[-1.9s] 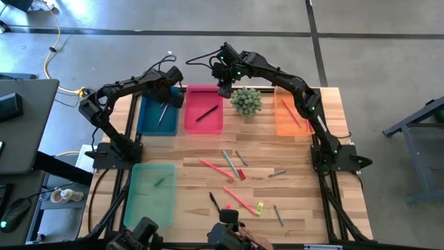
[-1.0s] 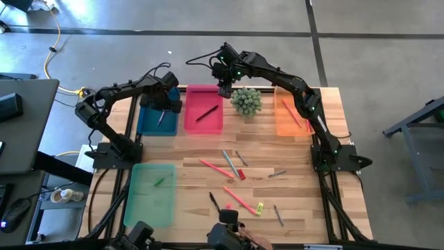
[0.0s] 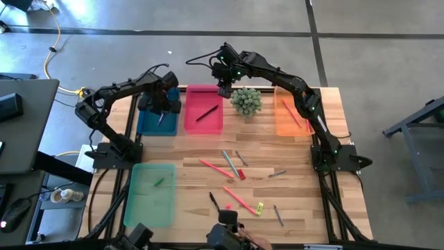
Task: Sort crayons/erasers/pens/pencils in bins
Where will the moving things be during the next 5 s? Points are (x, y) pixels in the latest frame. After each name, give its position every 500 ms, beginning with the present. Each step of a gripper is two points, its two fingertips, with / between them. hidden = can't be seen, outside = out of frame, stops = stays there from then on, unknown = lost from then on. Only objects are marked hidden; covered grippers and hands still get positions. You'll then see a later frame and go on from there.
lilac pen: (163, 115) (163, 115) (162, 115) (162, 112) (161, 110) (160, 108) (178, 103) (193, 101) (195, 111) (195, 112) (196, 115)
robot's left gripper: (161, 116)/(164, 116) (157, 123)/(160, 123) (159, 121)/(162, 121) (159, 122)/(162, 122) (160, 122)/(160, 121) (161, 117)/(162, 117) (183, 104)/(184, 104) (195, 113)/(195, 113) (196, 120)/(196, 120) (194, 118)/(198, 118) (190, 111)/(194, 111)
robot's right gripper: (217, 86)/(218, 81) (216, 88)/(217, 83) (218, 85)/(219, 81) (218, 85)/(219, 80) (218, 85)/(219, 80) (219, 83)/(221, 79) (222, 81)/(224, 76) (231, 74)/(233, 69) (233, 74)/(235, 69) (237, 79)/(239, 74) (242, 90)/(244, 87)

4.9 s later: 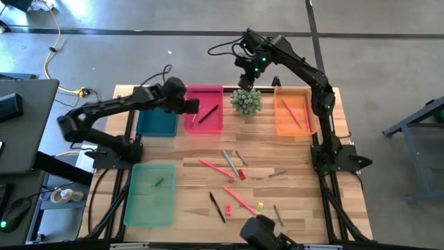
robot's left gripper: (193, 111)/(197, 111) (174, 118)/(178, 120) (173, 125)/(177, 128) (172, 131)/(176, 134) (172, 128)/(176, 131) stops
robot's right gripper: (241, 86)/(243, 82) (239, 116)/(241, 112) (240, 143)/(242, 139) (254, 157)/(257, 152) (246, 160)/(251, 157) (244, 162)/(249, 159) (240, 168)/(247, 164) (240, 176)/(248, 171) (240, 179)/(248, 174) stops

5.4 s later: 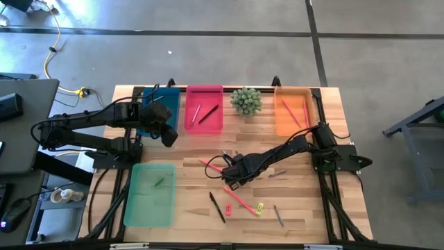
robot's left gripper: (173, 130)/(176, 134) (173, 131)/(176, 134) (172, 131)/(177, 135) (179, 135)/(184, 138) (183, 133)/(188, 136) (196, 133)/(201, 135) (205, 137)/(209, 139) (207, 137)/(208, 138) (207, 137)/(208, 137) (199, 137)/(199, 138) (184, 142)/(184, 142)
robot's right gripper: (243, 179)/(246, 177) (245, 179)/(247, 177) (244, 181)/(247, 179) (233, 172)/(235, 170) (217, 156)/(219, 153) (210, 144)/(212, 141) (209, 141)/(211, 138) (209, 141)/(211, 138) (209, 141)/(211, 137) (211, 137)/(216, 129) (214, 124)/(218, 116)

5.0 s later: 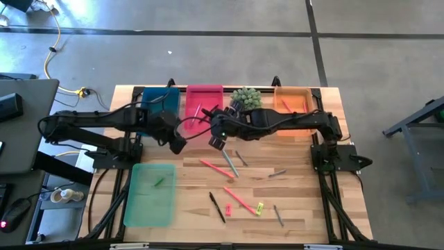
robot's left gripper: (184, 142)/(184, 142) (158, 165)/(158, 166) (147, 177)/(147, 178) (143, 184)/(144, 184) (145, 187)/(145, 188) (143, 186)/(147, 191) (140, 182)/(147, 188) (145, 192)/(153, 197) (156, 189)/(159, 196) (153, 184)/(155, 189) (172, 162)/(173, 166)
robot's right gripper: (214, 124)/(218, 116) (220, 125)/(224, 117) (226, 138)/(230, 130) (237, 140)/(239, 132) (240, 140)/(243, 132) (243, 139)/(245, 131) (242, 142)/(245, 133) (244, 140)/(246, 131) (236, 152)/(237, 143) (228, 149)/(229, 140) (247, 150)/(249, 142)

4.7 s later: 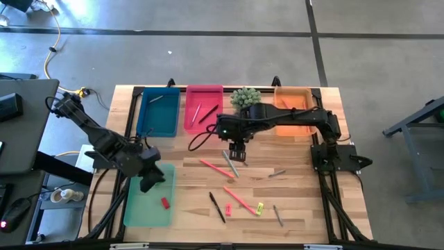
robot's left gripper: (164, 176)/(165, 181) (174, 155)/(175, 159) (177, 147)/(178, 151) (177, 142)/(179, 146) (178, 139)/(180, 143) (178, 136)/(180, 140) (178, 140)/(180, 143) (178, 145)/(180, 149) (174, 150)/(176, 154) (171, 145)/(175, 152) (168, 139)/(172, 145)
robot's right gripper: (233, 148)/(234, 139) (248, 154)/(250, 146) (244, 155)/(249, 149) (242, 159)/(248, 154) (242, 162)/(248, 158) (243, 163)/(247, 160) (245, 161)/(246, 160) (245, 160)/(246, 160) (243, 160)/(243, 159) (235, 155)/(236, 155) (221, 141)/(221, 141)

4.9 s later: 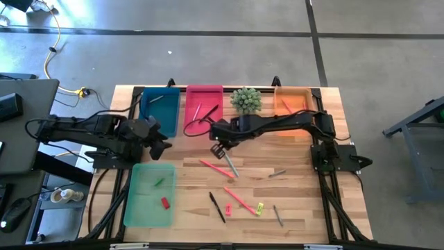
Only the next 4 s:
gray crayon: hidden (203, 130) (190, 128) (184, 125) (183, 124) (183, 124) hidden hidden hidden
robot's left gripper: (168, 139)/(172, 145) (176, 136)/(178, 143) (180, 132)/(181, 140) (184, 122)/(185, 132) (188, 122)/(189, 127) (188, 124)/(188, 125) (187, 124)/(187, 125) (172, 121)/(172, 122) (160, 118)/(161, 119)
robot's right gripper: (224, 143)/(224, 143) (208, 136)/(208, 135) (193, 133)/(193, 132) (188, 130)/(188, 130) (187, 128)/(187, 128) (188, 128)/(188, 128) (196, 135)/(198, 130) (208, 142)/(211, 135) (218, 149)/(223, 143)

